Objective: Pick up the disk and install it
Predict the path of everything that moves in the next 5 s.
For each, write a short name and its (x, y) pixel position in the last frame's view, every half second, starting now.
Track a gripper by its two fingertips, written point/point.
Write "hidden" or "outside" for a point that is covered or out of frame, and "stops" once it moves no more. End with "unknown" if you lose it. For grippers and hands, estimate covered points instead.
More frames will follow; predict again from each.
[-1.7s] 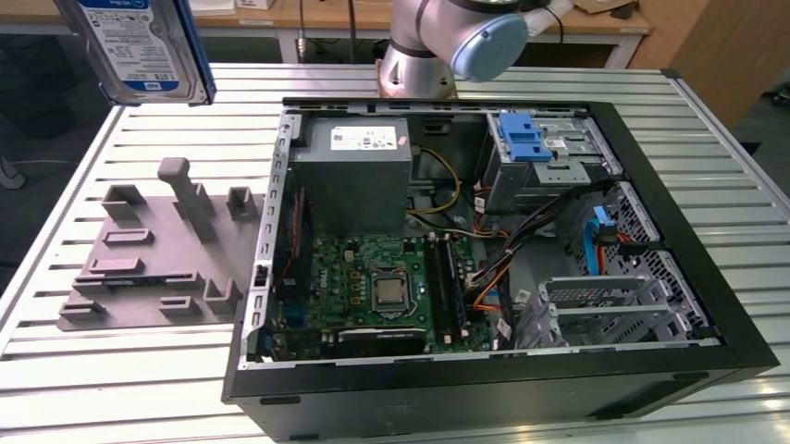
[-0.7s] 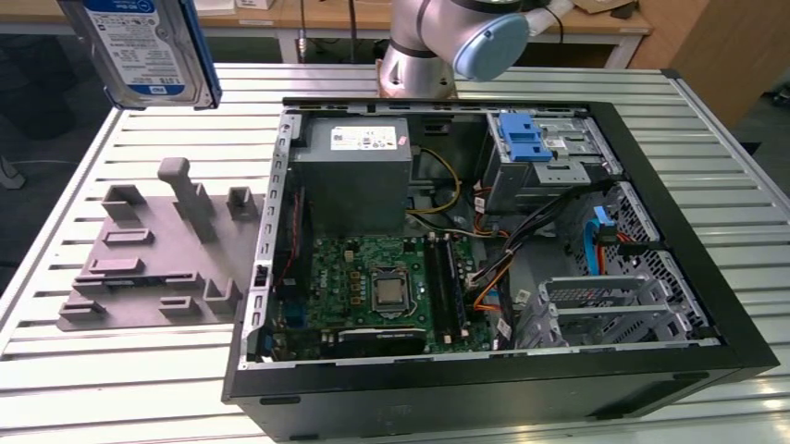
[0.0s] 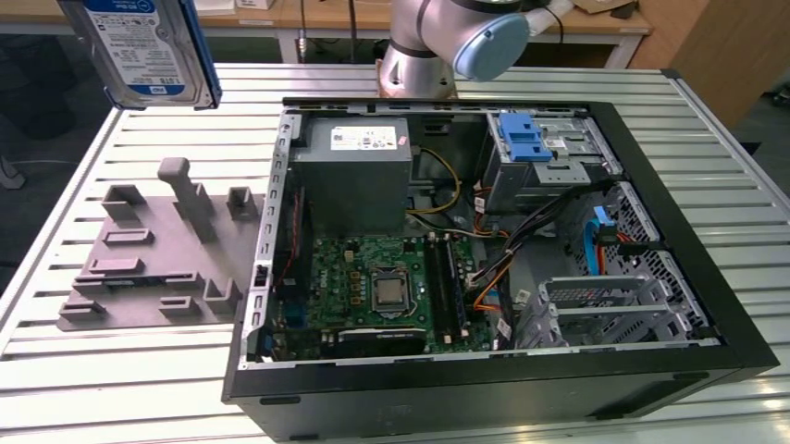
hard disk drive in blue caddy: (141, 39) (143, 39) (149, 39) (160, 39) (171, 39) (179, 39) (182, 42) (185, 44) (186, 45) (191, 46) (199, 46)
gripper: outside/(78, 3) outside/(79, 3) outside/(88, 3) outside/(101, 3) outside/(112, 3) outside/(123, 3) outside/(130, 4) outside/(128, 8) outside/(128, 9) outside/(134, 10) outside/(144, 10)

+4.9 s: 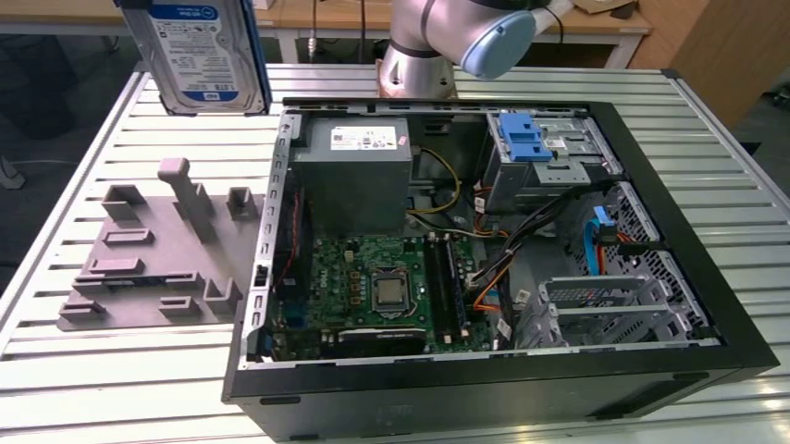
hard disk drive in blue caddy: (197, 46) (203, 47) (207, 49) (208, 50) (210, 51) (212, 52) (217, 53) (223, 53) (231, 53) stops
gripper: outside/(142, 10) outside/(152, 10) outside/(152, 13) (161, 1)/(152, 16) (162, 2)/(153, 16) (167, 2)/(158, 17) (174, 2)/(165, 17) (181, 2)/(173, 17) (190, 2)/(182, 17) (194, 4)/(186, 18) (192, 8)/(185, 23)

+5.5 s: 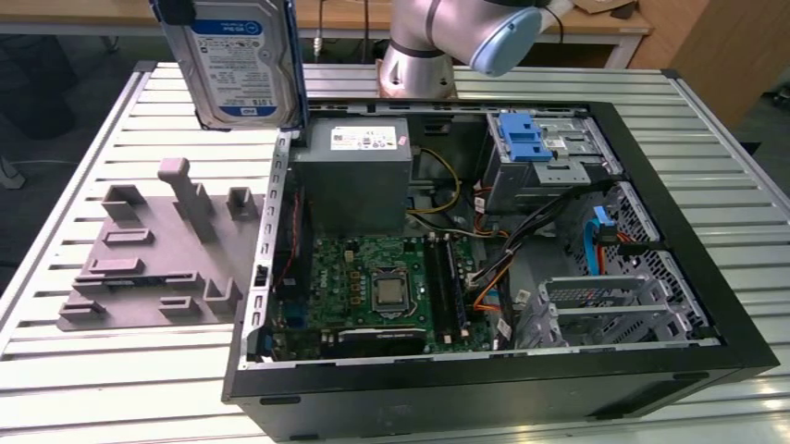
hard disk drive in blue caddy: (236, 59) (244, 59) (251, 61) (258, 63) (259, 65) (260, 68) (266, 68) (272, 68) (279, 68) (283, 68) (285, 69)
gripper: (194, 10)/(186, 25) (201, 10)/(193, 25) (210, 10)/(203, 25) (215, 12)/(208, 27) (214, 16)/(208, 32) (218, 17)/(211, 33) (223, 17)/(216, 33) (230, 17)/(224, 33) (238, 18)/(233, 33) stops

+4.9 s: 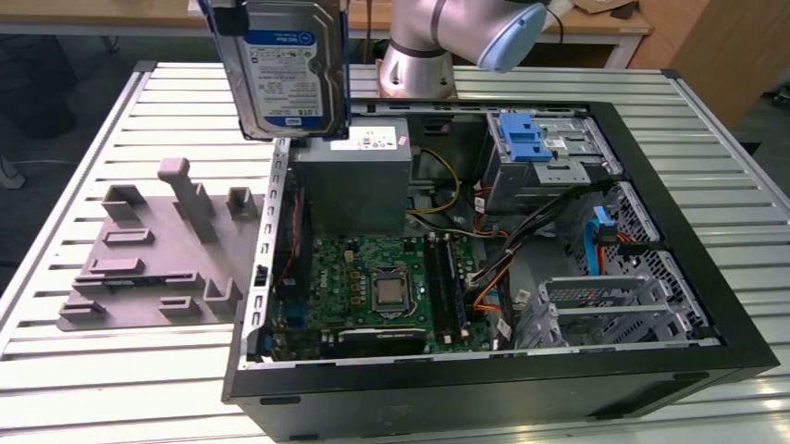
hard disk drive in blue caddy: (284, 69) (290, 70) (297, 71) (307, 74) (313, 76) (319, 78) (325, 80) (331, 81) (337, 80) stops
gripper: (244, 19)/(238, 35) (246, 21)/(240, 37) (257, 21)/(253, 38) (268, 23)/(263, 40) (269, 29)/(265, 46) (272, 33)/(268, 50) (281, 33)/(278, 50) (292, 33)/(289, 50) stops

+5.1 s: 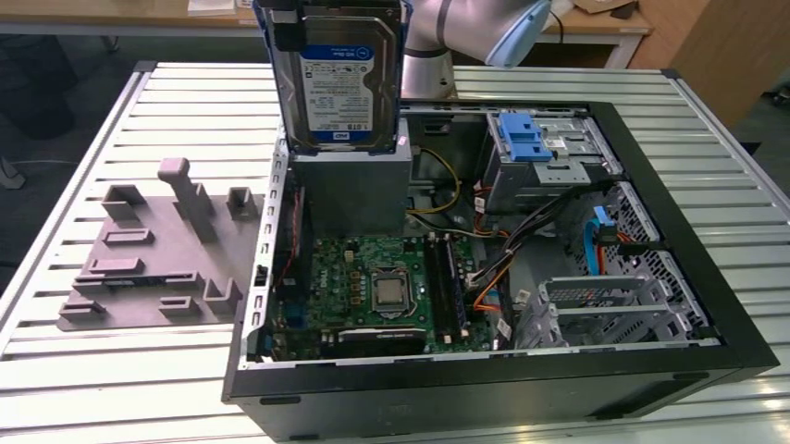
hard disk drive in blue caddy: (339, 80) (341, 83) (349, 85) (375, 86) (388, 89) (394, 94) (399, 94) (404, 95) (409, 96) (413, 98) (414, 103)
gripper: (298, 33)/(295, 50) (298, 36)/(295, 53) (309, 38)/(307, 55) (336, 39)/(335, 56) (351, 39)/(351, 57) (353, 46)/(353, 64) (364, 47)/(365, 66) (367, 47)/(368, 66) stops

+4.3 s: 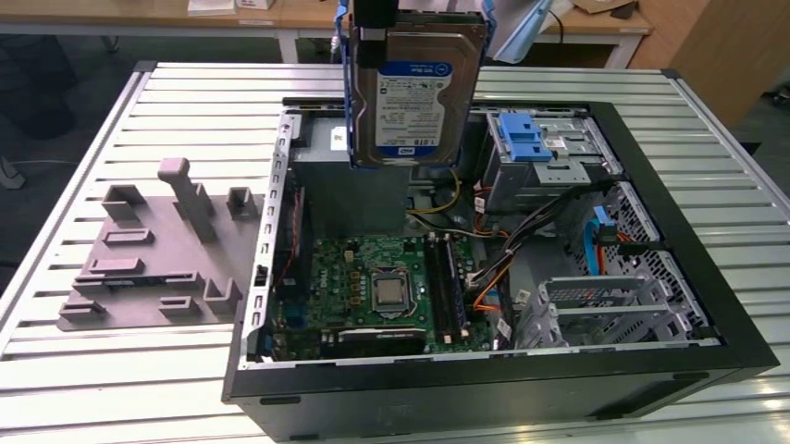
hard disk drive in blue caddy: (412, 96) (413, 101) (414, 105) (415, 110) (416, 115) (419, 120) (423, 125) (426, 130) stops
gripper: (372, 48)/(373, 66) (372, 49)/(373, 67) (372, 51)/(373, 70) (373, 58)/(374, 77) (374, 66)/(375, 87) (374, 75)/(376, 96) (376, 79)/(378, 100) (383, 80)/(385, 102) stops

